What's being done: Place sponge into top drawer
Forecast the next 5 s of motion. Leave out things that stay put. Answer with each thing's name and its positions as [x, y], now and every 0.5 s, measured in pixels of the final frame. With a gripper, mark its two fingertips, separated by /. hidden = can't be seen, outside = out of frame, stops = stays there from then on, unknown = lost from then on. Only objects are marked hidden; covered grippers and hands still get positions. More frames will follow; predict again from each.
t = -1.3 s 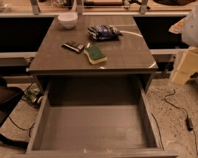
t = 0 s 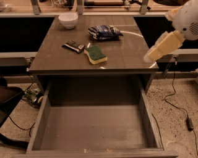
green and yellow sponge: [95, 55] [95, 55] [95, 55] [95, 55] [95, 55] [95, 55] [95, 55] [95, 55] [93, 55] [91, 55] [90, 55]
robot gripper: [146, 60]/[166, 15] [124, 58]/[148, 20] [102, 56]/[131, 24] [95, 57]/[123, 26] [87, 58]/[113, 29] [81, 60]/[105, 32] [81, 63]/[104, 38] [82, 65]/[101, 45] [82, 65]/[97, 49] [81, 64]/[94, 50] [81, 64]/[93, 50]

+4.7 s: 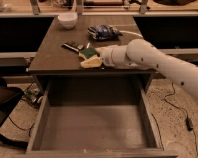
green and yellow sponge: [90, 55] [90, 55] [90, 55] [95, 58] [100, 65] [106, 83] [104, 100] [96, 104] [88, 107] [82, 111] [81, 111]
robot gripper: [81, 64]/[93, 50] [81, 63]/[93, 50] [82, 63]/[93, 50] [89, 67]/[98, 53] [94, 75]/[103, 59] [101, 94]/[109, 76] [101, 109]/[107, 92] [93, 113]/[99, 96] [84, 117]/[90, 100] [78, 120]/[84, 104] [78, 120]/[83, 104]

